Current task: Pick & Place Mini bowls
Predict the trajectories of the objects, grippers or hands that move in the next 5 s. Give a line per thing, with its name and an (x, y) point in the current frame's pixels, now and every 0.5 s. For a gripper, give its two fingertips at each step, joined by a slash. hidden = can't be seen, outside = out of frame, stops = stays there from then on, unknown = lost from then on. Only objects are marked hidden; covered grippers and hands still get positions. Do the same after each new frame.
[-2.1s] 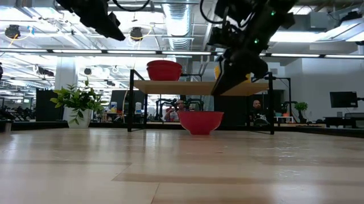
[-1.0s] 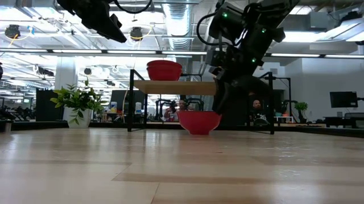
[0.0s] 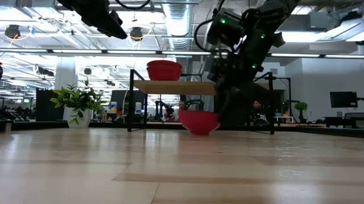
red mini bowl: (201, 122) (203, 121) (207, 112) (203, 79) (198, 54) (197, 48) (197, 47) (195, 48) (188, 46) (177, 27) (170, 12)
robot's left gripper: (127, 39)/(125, 37) (127, 38)/(125, 36) (129, 39)/(127, 37) (160, 50)/(157, 51) (168, 50)/(164, 53) (173, 55)/(169, 59) (171, 54)/(170, 54) (168, 58)/(168, 58) (167, 60)/(167, 60) (158, 35)/(158, 35) (160, 7)/(160, 7)
robot's right gripper: (218, 119)/(214, 116) (215, 119)/(213, 117) (217, 110)/(217, 110) (217, 71)/(217, 71) (212, 40)/(212, 40) (213, 37)/(213, 37) (210, 34)/(210, 34) (212, 36)/(208, 38) (220, 25)/(211, 30) outside outside

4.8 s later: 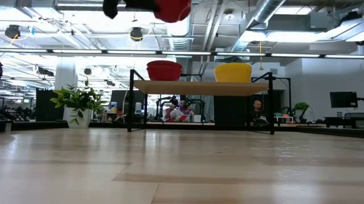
red mini bowl: (171, 5) (168, 22) (166, 40) (164, 51) (164, 57) (164, 63) stops
robot's left gripper: (159, 10)/(159, 10) (160, 15)/(160, 15) (157, 42)/(157, 42) (152, 55)/(152, 55) (153, 55)/(152, 56) (153, 63)/(153, 64) (154, 64)/(153, 64) (153, 54)/(150, 56) (147, 16)/(146, 14) outside (103, 7)/outside
robot's right gripper: outside (242, 8)/(242, 13) (248, 37)/(249, 40) (249, 41)/(250, 44) (249, 40)/(250, 44) (249, 40)/(250, 44) (249, 40)/(250, 44) (249, 40)/(250, 44) (232, 15)/(232, 20) outside (286, 4)/(284, 10)

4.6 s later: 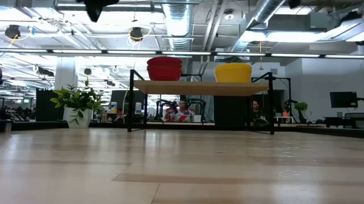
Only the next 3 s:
robot's left gripper: (122, 0)/outside (101, 7)/(97, 0) (102, 21)/(99, 14) (90, 24)/(86, 17) (89, 37)/(84, 30) stops
robot's right gripper: outside (290, 9)/(287, 16) (299, 19)/(296, 26) (304, 21)/(299, 28) (299, 48)/(294, 54) stops

